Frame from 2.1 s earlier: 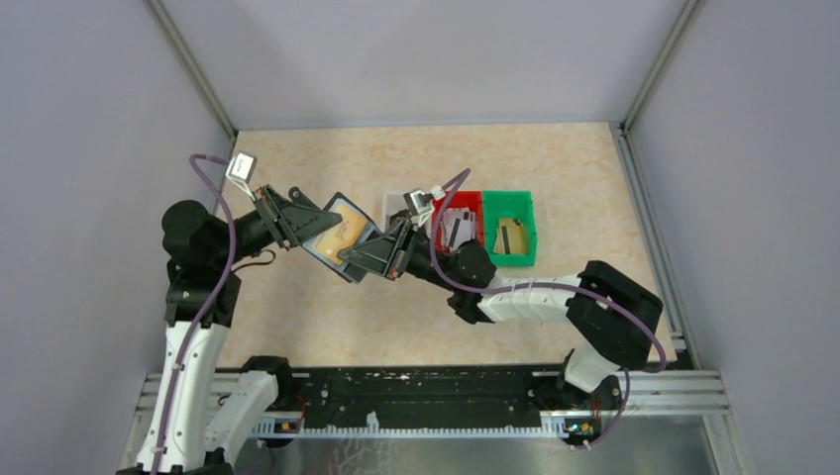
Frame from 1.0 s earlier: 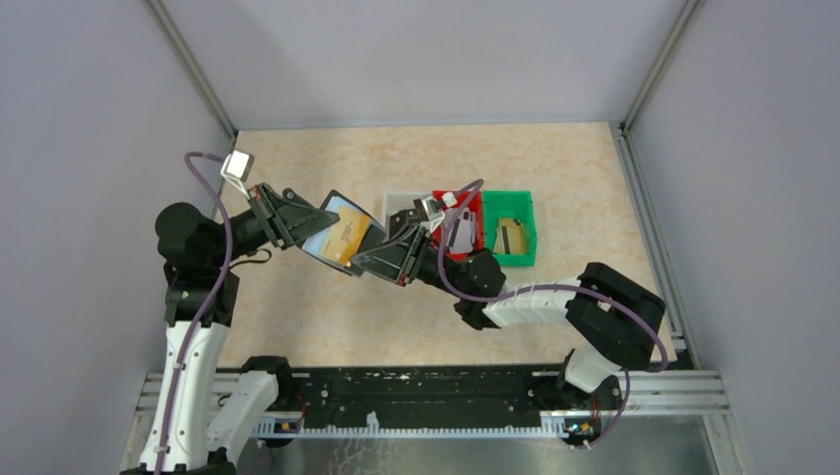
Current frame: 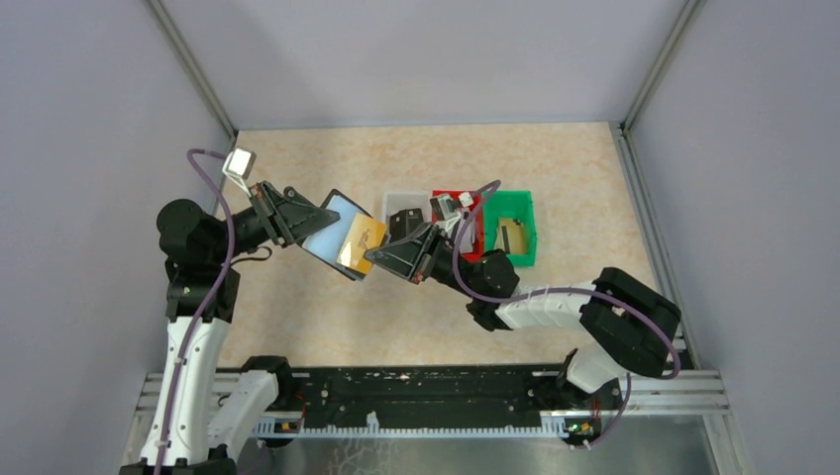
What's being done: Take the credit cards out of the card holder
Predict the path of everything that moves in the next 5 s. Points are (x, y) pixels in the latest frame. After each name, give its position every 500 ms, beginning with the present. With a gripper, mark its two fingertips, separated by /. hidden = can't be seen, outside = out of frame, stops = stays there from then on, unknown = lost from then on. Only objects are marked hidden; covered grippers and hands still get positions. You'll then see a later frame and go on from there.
black card holder with blue sleeves: (341, 234) (341, 231) (340, 229) (340, 231) (340, 234) (341, 236) (341, 236) (341, 236) (343, 244) (345, 252) (344, 265)
gold credit card: (362, 243) (414, 227) (466, 211) (497, 225) (507, 230) (510, 229) (511, 233) (511, 236) (511, 236) (511, 236) hidden
black credit card: hidden hidden (360, 243) (360, 246) (360, 250) (361, 252) (361, 252) (361, 252) (362, 260) (363, 268) (360, 282)
robot's left gripper: (337, 214)/(337, 214) (335, 211)/(335, 211) (334, 210)/(334, 210) (336, 215)/(336, 215) (336, 217)/(336, 218) (337, 220)/(337, 220) (337, 220)/(337, 221) (337, 220)/(337, 221) (337, 220)/(337, 220) (340, 237)/(340, 238) (339, 255)/(338, 256)
robot's right gripper: (365, 252)/(365, 252) (381, 257)/(381, 257) (447, 228)/(447, 228) (497, 240)/(497, 240) (500, 224)/(500, 224) (505, 228)/(505, 228) (509, 232)/(509, 232) (514, 230)/(516, 231) (520, 211)/(530, 213) (408, 208)/(427, 187) (344, 279)/(348, 242)

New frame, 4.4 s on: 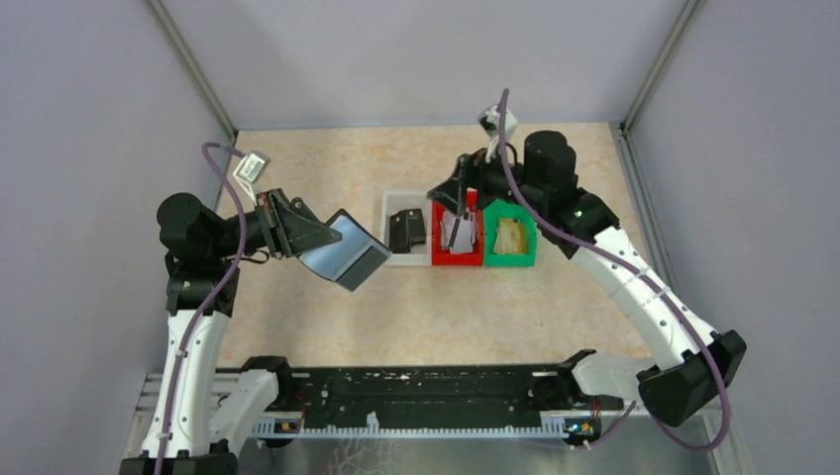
black card holder with blue sleeves: (345, 251) (344, 263) (343, 275) (344, 253) (345, 224) (346, 227) (345, 232) (343, 232) (343, 233) (347, 236) (351, 235)
black credit card: (364, 266) (361, 280) (357, 294) (349, 276) (340, 253) (338, 256) (335, 258) (331, 258) (329, 254) (327, 247) (332, 243)
robot's left gripper: (340, 234)/(340, 234) (339, 253)/(339, 254) (338, 260)/(338, 261) (340, 239)/(335, 259) (340, 245)/(333, 266) (338, 259)/(337, 262) (339, 262)/(338, 266) (337, 266)/(335, 271) (341, 257)/(335, 274) (339, 253)/(333, 267) (336, 252)/(334, 257)
robot's right gripper: (428, 194)/(450, 179) (345, 275)/(350, 237) (347, 274)/(347, 273) (352, 252)/(352, 252) (358, 226)/(358, 226) (355, 225)/(355, 225) (362, 220)/(363, 207) (351, 235)/(351, 229) (353, 230)/(353, 230) (361, 232)/(361, 232) (371, 232)/(371, 232)

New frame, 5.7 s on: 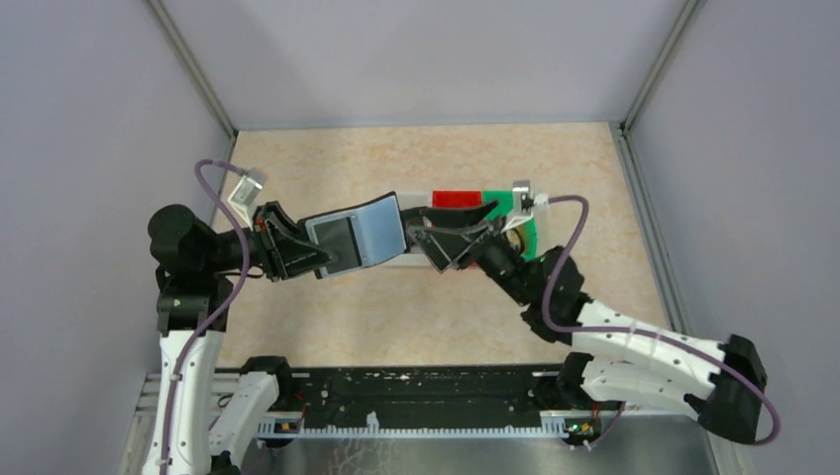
black card holder with blue sleeves: (353, 236) (356, 255) (358, 274) (360, 278) (360, 279) (363, 281) (374, 287) (370, 282) (364, 281) (361, 270) (360, 255)
black credit card: (337, 245) (339, 261) (341, 277) (341, 281) (341, 283) (344, 285) (351, 290) (346, 284) (340, 282) (340, 271) (341, 255)
robot's left gripper: (338, 249)/(338, 255) (341, 273)/(340, 280) (341, 280)/(341, 287) (341, 283)/(340, 290) (341, 285)/(340, 292) (341, 285)/(340, 292) (344, 279)/(340, 304) (340, 283)/(338, 290) (341, 279)/(339, 286) (343, 265)/(342, 269) (342, 248)/(343, 250)
robot's right gripper: (408, 226)/(421, 210) (374, 225)/(389, 184) (354, 282)/(354, 252) (349, 279)/(348, 271) (359, 245)/(356, 210) (337, 283)/(334, 266) (349, 282)/(349, 279) (344, 270)/(343, 267) (336, 275)/(335, 273) (349, 243)/(353, 225) (362, 270)/(365, 258)

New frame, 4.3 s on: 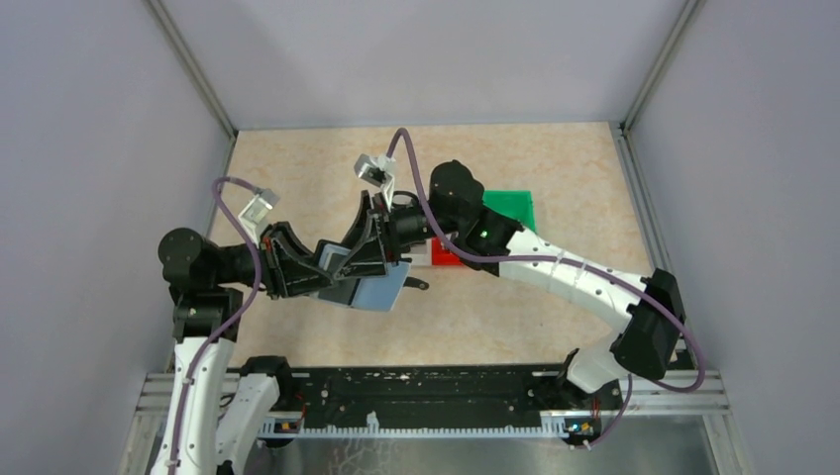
black card holder with blue sleeves: (361, 277) (360, 262) (360, 247) (356, 242) stops
black credit card: (339, 278) (341, 263) (343, 247) (341, 242) (339, 238) (341, 240) (342, 243) (340, 238) (344, 239) stops
robot's left gripper: (341, 276)/(340, 280) (343, 252)/(343, 255) (342, 247)/(342, 249) (341, 248)/(341, 250) (340, 240)/(340, 241) stops
robot's right gripper: (333, 275)/(331, 262) (387, 240)/(389, 220) (356, 273)/(360, 266) (352, 265)/(354, 262) (349, 254)/(349, 254) (357, 255)/(357, 255) (359, 251)/(359, 249) (354, 243)/(354, 243) (358, 245)/(358, 245) (365, 247)/(365, 247) (357, 244)/(357, 244)

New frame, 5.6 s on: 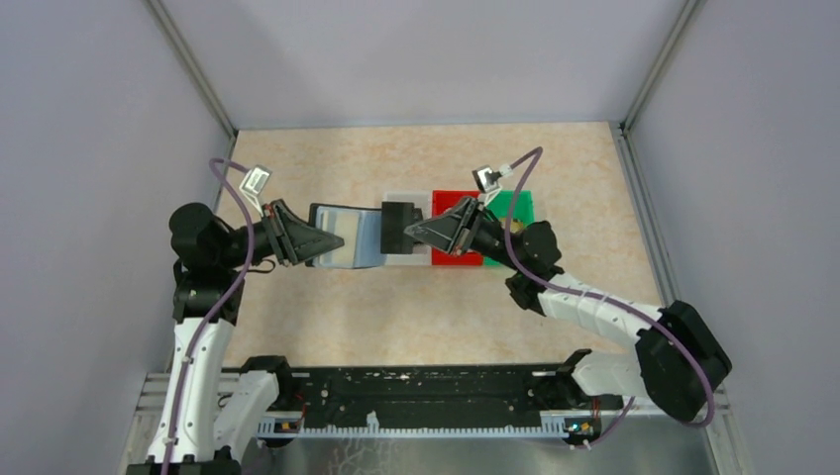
black card holder with blue sleeves: (348, 236) (348, 234) (349, 236) (350, 239) (352, 242) (354, 250) (357, 260) (359, 268) (368, 280) (384, 293) (415, 308)
black credit card: (398, 227) (425, 220) (416, 223) (412, 225) (413, 227) (413, 227) hidden hidden hidden (413, 227) (413, 227)
robot's left gripper: (342, 239)/(343, 241) (339, 237)/(340, 240) (338, 239)/(339, 243) (338, 243)/(339, 248) (339, 245)/(339, 250) (341, 254)/(341, 259) (342, 263)/(341, 268) (343, 268)/(342, 274) (344, 260)/(345, 273) (345, 257)/(349, 278) (336, 243)/(351, 260)
robot's right gripper: (406, 228)/(406, 228) (443, 221)/(443, 221) (406, 222)/(406, 222) (398, 220)/(405, 221) (397, 174)/(421, 173) (375, 222)/(386, 202) (373, 259)/(375, 236) (355, 270)/(355, 260) (359, 269)/(359, 269) (378, 286)/(378, 286) (409, 302)/(409, 302)

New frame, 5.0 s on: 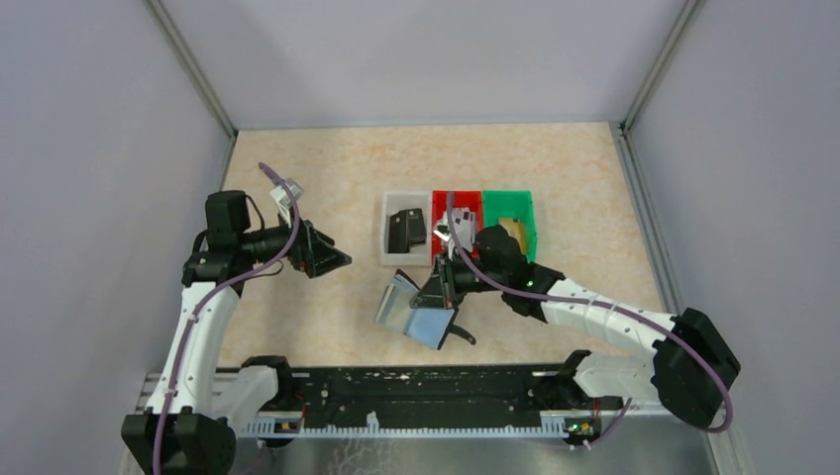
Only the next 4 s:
robot's left gripper: (335, 242)/(350, 259) (322, 232)/(344, 247) (322, 236)/(344, 250) (320, 233)/(344, 246) (314, 237)/(341, 244) (310, 241)/(337, 244) (295, 228)/(326, 229) (286, 229)/(318, 230) (292, 221)/(325, 225)
robot's right gripper: (411, 302)/(411, 302) (416, 306)/(416, 306) (414, 310)/(414, 310) (413, 299)/(434, 287) (504, 212)/(543, 217) (585, 241)/(619, 264) (583, 235)/(616, 256) (571, 228)/(605, 244) (556, 228)/(592, 238)

